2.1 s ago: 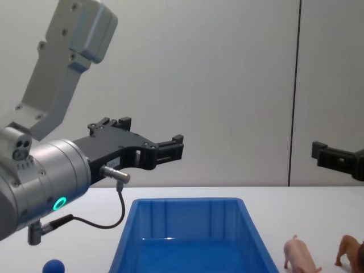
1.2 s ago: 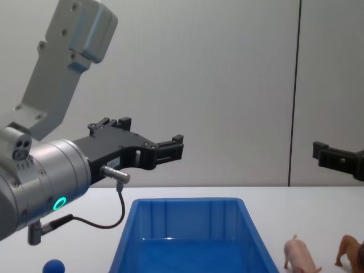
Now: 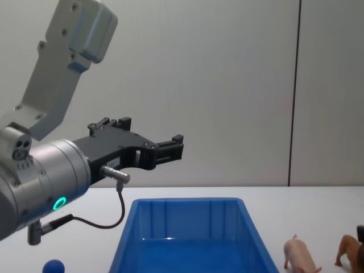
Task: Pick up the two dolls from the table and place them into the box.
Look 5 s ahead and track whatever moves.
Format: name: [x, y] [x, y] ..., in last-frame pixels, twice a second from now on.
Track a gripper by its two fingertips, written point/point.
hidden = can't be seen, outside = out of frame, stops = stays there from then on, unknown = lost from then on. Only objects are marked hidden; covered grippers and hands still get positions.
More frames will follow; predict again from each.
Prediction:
brown toy lion: [354, 256] [354, 256] [354, 256] [341, 219] [329, 182] [272, 156] [172, 263] [181, 264] stops
right gripper: [362, 234]/[363, 222] [354, 257]/[363, 245] [355, 263]/[363, 253] [340, 227]/[358, 216] [324, 190]/[351, 180] [271, 163]/[299, 152] [218, 169]/[249, 160] [248, 169]/[285, 159] [271, 199]/[310, 188] [292, 235]/[332, 223] [290, 253]/[327, 241]

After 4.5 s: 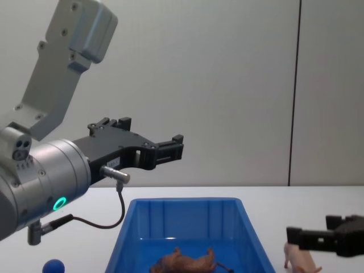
brown toy lion: [183, 264] [183, 264] [183, 264] [183, 264] [183, 264] [183, 264] [175, 262] [168, 260] stops
pink toy pig: [300, 258] [300, 258] [299, 257] [296, 249] [294, 218] [263, 176] [234, 225] [220, 268] [213, 270] stops
left gripper: [126, 122]/[179, 141] [126, 122]/[179, 141] [126, 122]/[179, 141] [126, 122]/[179, 141] [126, 122]/[179, 141] [126, 122]/[179, 141] [126, 122]/[179, 141] [126, 122]/[179, 141] [125, 123]/[178, 141] [112, 127]/[165, 146] [74, 148]/[128, 170]
right gripper: [292, 235]/[332, 223] [290, 253]/[327, 241] [290, 268]/[323, 257] [296, 263]/[320, 256] [294, 230]/[318, 222] [263, 187]/[287, 180] [225, 176]/[254, 168] [229, 179]/[263, 169] [260, 183]/[297, 168] [285, 190]/[322, 173] [292, 192]/[329, 175]

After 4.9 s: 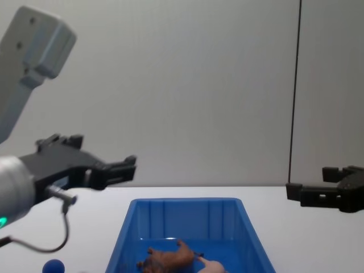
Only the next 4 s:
blue round-headed toy: [53, 271] hidden hidden hidden hidden [56, 265] [71, 230] [119, 195] [160, 231]
left gripper: [77, 140]/[131, 162] [61, 179]/[114, 202] [44, 217]/[97, 242] [38, 243]/[85, 262] [40, 259]/[76, 268] [43, 266]/[71, 268] [59, 227]/[88, 237] [107, 178]/[136, 189] [147, 157]/[187, 175]

